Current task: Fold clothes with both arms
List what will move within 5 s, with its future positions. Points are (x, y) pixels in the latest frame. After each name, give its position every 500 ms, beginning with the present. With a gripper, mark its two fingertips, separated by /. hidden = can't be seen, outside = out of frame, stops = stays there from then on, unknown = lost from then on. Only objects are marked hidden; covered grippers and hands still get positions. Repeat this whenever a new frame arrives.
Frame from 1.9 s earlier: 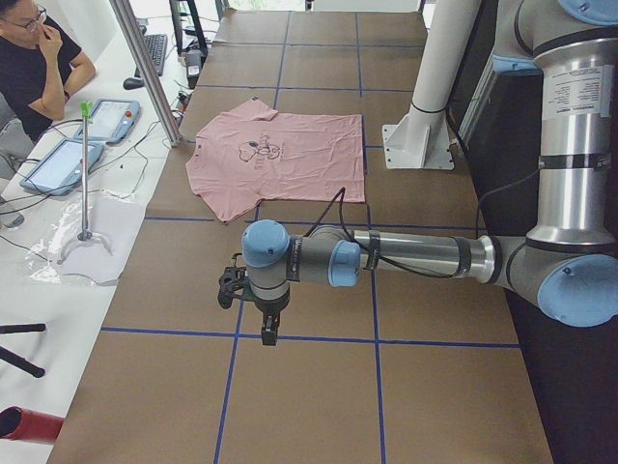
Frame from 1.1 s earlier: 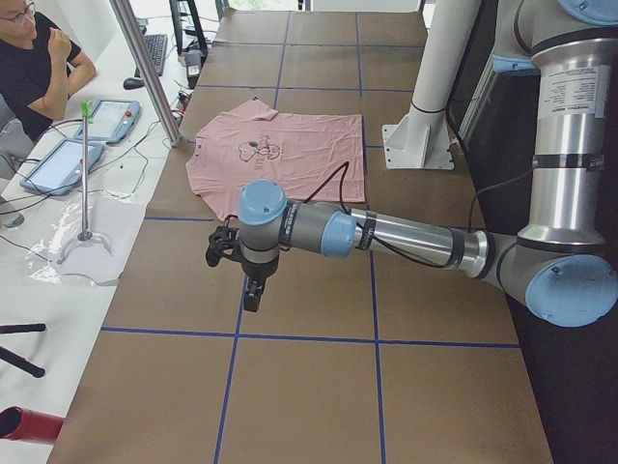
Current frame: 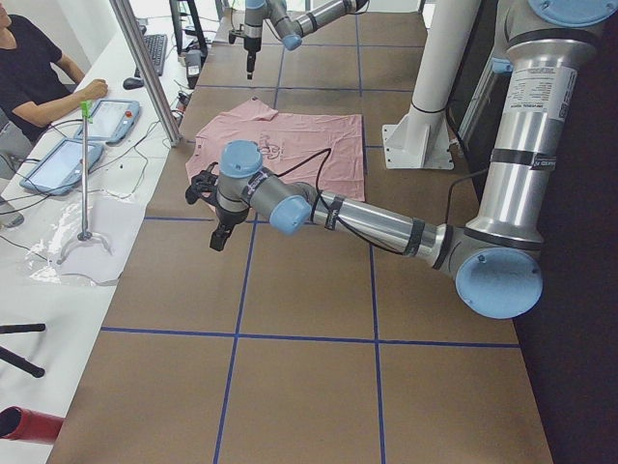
robot's left gripper: (220, 247)/(236, 222) (221, 242)/(235, 217) (221, 241)/(236, 215) (221, 240)/(236, 215) (221, 240)/(236, 215) (224, 234)/(237, 207) (226, 234)/(238, 207) (226, 235)/(238, 208) (222, 232)/(235, 205) (224, 213)/(229, 189) (225, 214)/(228, 193)
robot's right gripper: (251, 80)/(253, 71) (254, 97)/(255, 88) (254, 103)/(256, 93) (255, 104)/(256, 95) (254, 103)/(254, 100) (249, 102)/(249, 102) (245, 110)/(245, 110) (240, 122)/(240, 121) (241, 125)/(242, 118) (250, 104)/(255, 93) (264, 73)/(266, 61)

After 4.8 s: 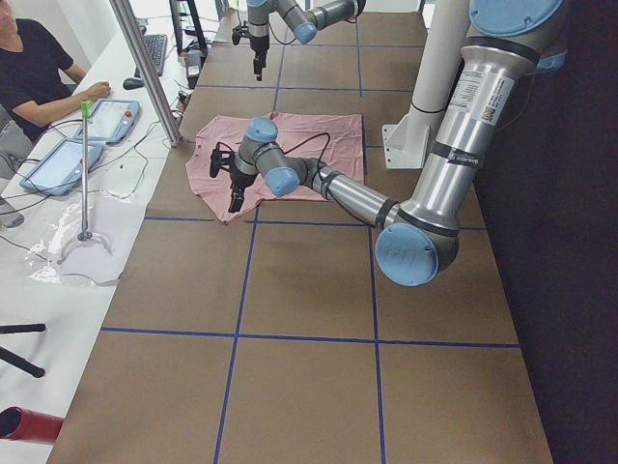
robot's left gripper: (231, 212)/(234, 190) (218, 222)/(221, 202) (222, 223)/(226, 204) (223, 227)/(226, 210) (223, 227)/(226, 213) (223, 219)/(223, 219) (224, 186)/(224, 186) (234, 156)/(234, 156) (234, 159)/(234, 155) (245, 157)/(246, 139) (273, 146)/(273, 126)
robot's right gripper: (260, 83)/(264, 71) (269, 64)/(270, 54) (270, 65)/(272, 55) (270, 65)/(272, 55) (270, 65)/(272, 55) (270, 65)/(272, 55) (270, 65)/(272, 55) (270, 65)/(272, 55) (270, 66)/(272, 55) (272, 66)/(274, 56) (291, 74)/(296, 66)

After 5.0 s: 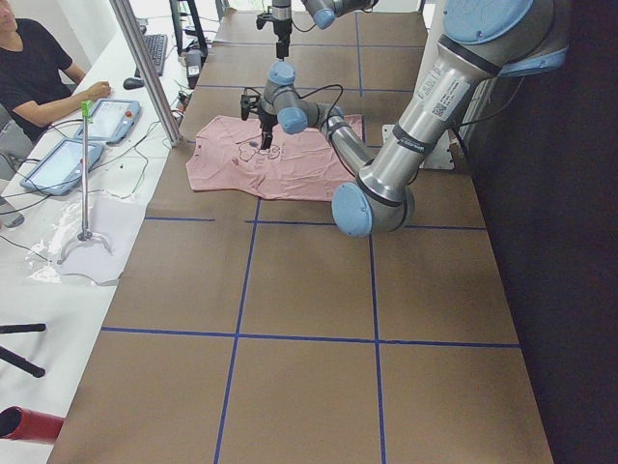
robot's left gripper: (271, 146)/(271, 127) (287, 147)/(288, 127) (288, 146)/(290, 126) (289, 145)/(291, 125) (289, 145)/(291, 124) (290, 144)/(291, 124) (290, 144)/(291, 124) (290, 143)/(291, 123) (301, 155)/(299, 135) (341, 178)/(332, 161) (356, 200)/(346, 185)
robot's right gripper: (289, 73)/(294, 64) (325, 100)/(329, 92) (349, 112)/(353, 101) (354, 121)/(356, 109) (354, 123)/(356, 111) (355, 122)/(357, 110) (357, 122)/(358, 114) (358, 118)/(358, 118) (358, 117)/(358, 116) (353, 115)/(353, 114) (352, 114)/(352, 114)

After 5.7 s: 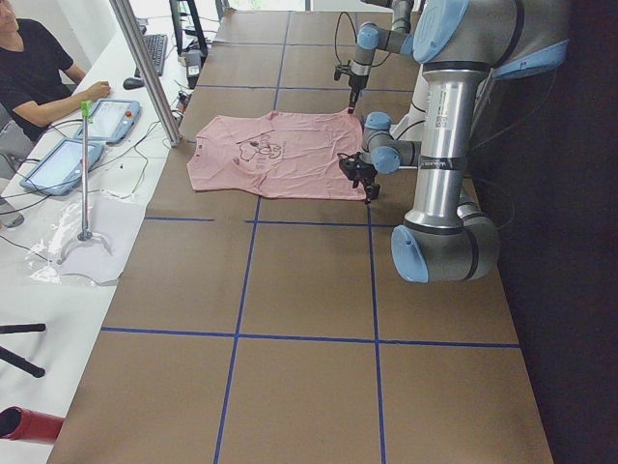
pink printed T-shirt: (278, 156) (278, 155) (277, 155) (278, 153) (282, 150) (300, 144) (305, 142) (297, 144) (290, 146) (283, 147) (279, 147)
robot's left gripper: (367, 203)/(356, 189) (367, 202)/(357, 189) (362, 197)/(361, 196) (363, 184)/(363, 184) (367, 170)/(367, 170) (390, 149)/(390, 149) (394, 141)/(393, 141) (351, 141)/(351, 140) (303, 153)/(303, 152) (268, 164)/(268, 164) (256, 173)/(256, 173)
robot's right gripper: (351, 114)/(351, 114) (350, 113)/(350, 113) (349, 112)/(349, 112) (348, 110)/(349, 110) (361, 99)/(361, 99) (387, 84)/(387, 83) (378, 85)/(378, 84) (334, 86)/(334, 86) (296, 85)/(296, 85) (270, 92)/(271, 92) (255, 96)/(255, 96)

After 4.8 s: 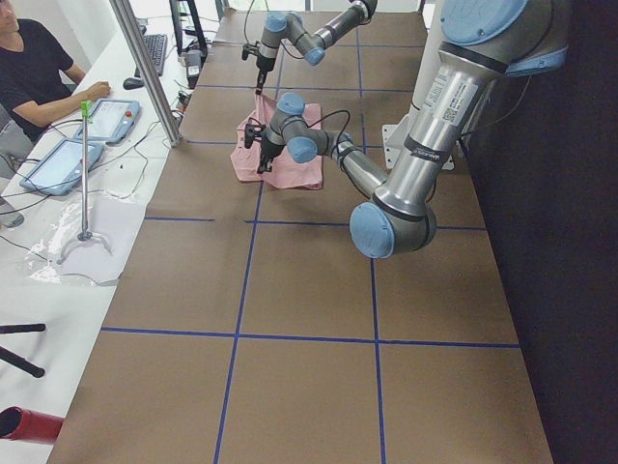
pink printed T-shirt: (279, 147) (278, 147) (277, 146) (276, 146) (276, 146) (276, 146) (276, 146) (276, 146) (276, 146) (282, 142) (296, 135)
robot's left gripper: (260, 173)/(260, 172) (251, 171)/(251, 170) (249, 170)/(249, 169) (250, 174)/(250, 158) (258, 171)/(258, 152) (263, 168)/(264, 148) (264, 166)/(265, 146) (265, 164)/(265, 144) (264, 162)/(265, 142) (265, 160)/(266, 140) (268, 156)/(269, 136)
robot's right gripper: (259, 95)/(259, 95) (250, 97)/(250, 96) (250, 98)/(250, 97) (253, 100)/(256, 92) (282, 94)/(285, 85) (302, 107)/(306, 97) (306, 110)/(311, 100) (308, 110)/(312, 100) (310, 109)/(311, 107) (315, 105)/(315, 105) (358, 95)/(358, 95)

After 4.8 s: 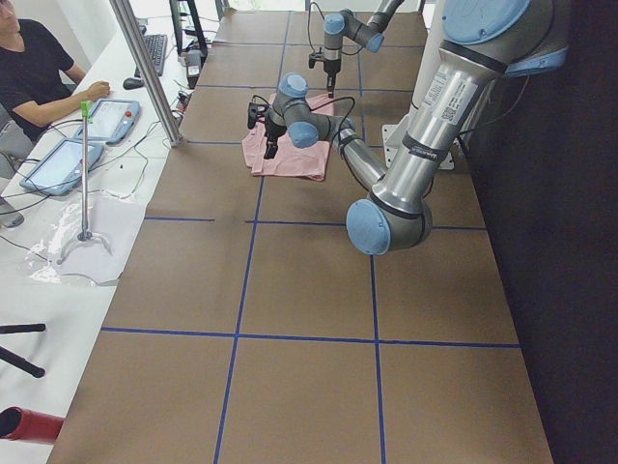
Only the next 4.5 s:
pink printed T-shirt: (290, 137) (309, 130) (327, 124) stops
robot's left gripper: (267, 158)/(268, 137) (271, 154)/(272, 134) (295, 159)/(292, 139) (325, 168)/(319, 151) (330, 171)/(324, 155) (331, 171)/(325, 156) (332, 172)/(326, 158) (330, 167)/(329, 163) stops
robot's right gripper: (341, 97)/(341, 97) (381, 95)/(381, 94) (370, 92)/(372, 86) (349, 83)/(353, 78) (346, 82)/(350, 77) stops

